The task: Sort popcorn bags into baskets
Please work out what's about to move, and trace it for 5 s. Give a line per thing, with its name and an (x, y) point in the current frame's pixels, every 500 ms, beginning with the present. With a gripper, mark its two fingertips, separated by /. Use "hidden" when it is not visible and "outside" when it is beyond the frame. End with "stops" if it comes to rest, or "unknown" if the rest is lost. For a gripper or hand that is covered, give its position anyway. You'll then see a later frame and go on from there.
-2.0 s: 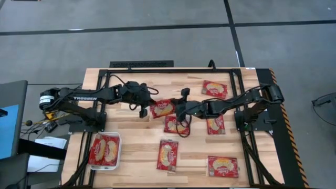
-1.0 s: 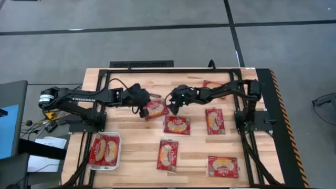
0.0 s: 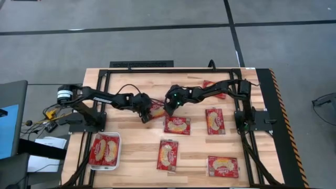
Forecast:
red popcorn bag: (155, 110) (152, 107) (151, 110) (150, 111) (149, 110) (146, 111) (129, 114) (111, 130) (108, 144) (107, 147) (107, 150)
robot's left gripper: (149, 109)/(150, 112) (139, 97)/(140, 100) (147, 101)/(148, 107) (147, 105)/(148, 107) (147, 103)/(148, 109) (146, 109)/(146, 109) (128, 112)/(128, 112) (110, 133)/(111, 133) (104, 150)/(105, 150) (102, 152)/(103, 152) (99, 157)/(99, 157)
robot's right gripper: (164, 109)/(165, 107) (161, 104)/(161, 103) (157, 108)/(157, 107) (157, 106)/(157, 104) (156, 105)/(156, 104) (156, 106)/(156, 104) (163, 102)/(165, 96) (165, 97)/(168, 91) stops

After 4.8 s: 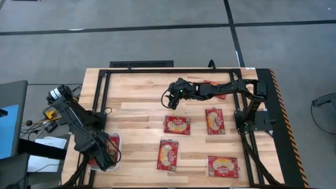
robot's left gripper: (98, 155)/(98, 155) (101, 154)/(102, 154) (101, 149)/(102, 150) (98, 147)/(100, 148) (98, 143)/(101, 144) (99, 140)/(102, 140) (110, 137)/(113, 138) (117, 146)/(119, 147) (120, 151)/(122, 151) (117, 150)/(117, 150) (114, 150)/(114, 150)

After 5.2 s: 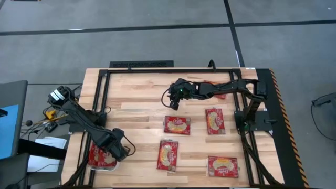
robot's left gripper: (117, 149)/(117, 149) (116, 155)/(116, 155) (106, 150)/(106, 150) (101, 150)/(101, 150) (110, 148)/(110, 148) (102, 149)/(107, 151) (101, 150)/(106, 152) (103, 151)/(104, 151) (104, 147)/(104, 147) (108, 140)/(111, 141) (116, 130)/(121, 135)
robot's right gripper: (167, 96)/(169, 93) (167, 96)/(168, 92) (167, 95)/(168, 91) (167, 95)/(168, 91) (167, 95)/(168, 92) (167, 95)/(168, 92) (167, 96)/(168, 92) (166, 95)/(168, 92) (166, 95)/(167, 92) (161, 102)/(162, 98) (173, 109)/(174, 104)

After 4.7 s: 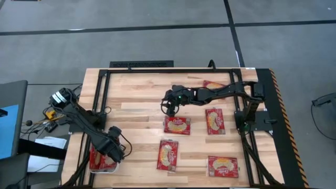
red popcorn bag: (108, 154) (116, 145) stops
red popcorn bag: (177, 125) (177, 125) (177, 125) (174, 122) (169, 116) (163, 109) (159, 107) (155, 107) (151, 107) (131, 128) (114, 145)
white plastic basket: (104, 154) (112, 146) stops
red popcorn bag: (97, 154) (104, 145) stops
robot's left gripper: (108, 139)/(113, 142) (124, 123)/(128, 127) (127, 112)/(131, 117) (152, 109)/(154, 115) (151, 100)/(153, 105) (155, 101)/(156, 107) (157, 98)/(158, 103) (158, 101)/(159, 105) (148, 108)/(149, 109) (127, 127)/(127, 127) (112, 150)/(112, 150)
robot's right gripper: (161, 104)/(162, 99) (178, 114)/(180, 109) (183, 120)/(184, 116) (183, 117)/(183, 117) (173, 107)/(173, 107) (165, 104)/(165, 104) (165, 102)/(165, 102) (163, 101)/(163, 101) (167, 89)/(169, 85) (169, 82)/(174, 77) (168, 84)/(172, 80)

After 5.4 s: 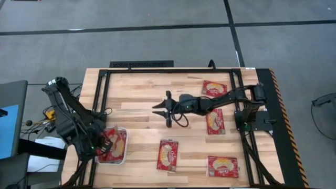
red popcorn bag: (110, 142) (109, 143) (113, 145) (114, 144) (115, 144) (115, 145) (116, 146) stops
robot's left gripper: (106, 145)/(106, 146) (104, 145)/(104, 145) (106, 142)/(107, 142) (109, 143)/(110, 144) (110, 139)/(112, 140) (109, 138)/(110, 138) (102, 142)/(102, 142) (99, 142)/(101, 143) (98, 142)/(103, 144) (115, 130)/(119, 133) (125, 121)/(129, 124)
robot's right gripper: (153, 111)/(153, 106) (148, 113)/(148, 109) (130, 130)/(129, 128) (122, 135)/(122, 135) (122, 135)/(122, 135) (124, 125)/(124, 125) (125, 121)/(125, 120) (125, 120)/(125, 120) (126, 120)/(126, 119) (127, 112)/(127, 111) (137, 104)/(136, 103)

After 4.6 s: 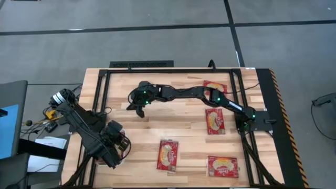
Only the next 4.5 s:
robot's left gripper: (116, 128)/(121, 131) (126, 120)/(130, 124) (134, 116)/(138, 119) (147, 115)/(150, 119) (164, 112)/(165, 116) (167, 112)/(167, 117) (168, 119)/(168, 123) (167, 132)/(167, 136) (163, 128)/(164, 132) (164, 129)/(165, 134)
robot's right gripper: (127, 110)/(127, 109) (138, 103)/(138, 102) (151, 104)/(151, 103) (176, 94)/(176, 93) (199, 99)/(200, 97) (190, 121)/(194, 119) (187, 137)/(189, 134) (179, 146)/(182, 141) (176, 145)/(181, 142) (169, 153)/(171, 149)

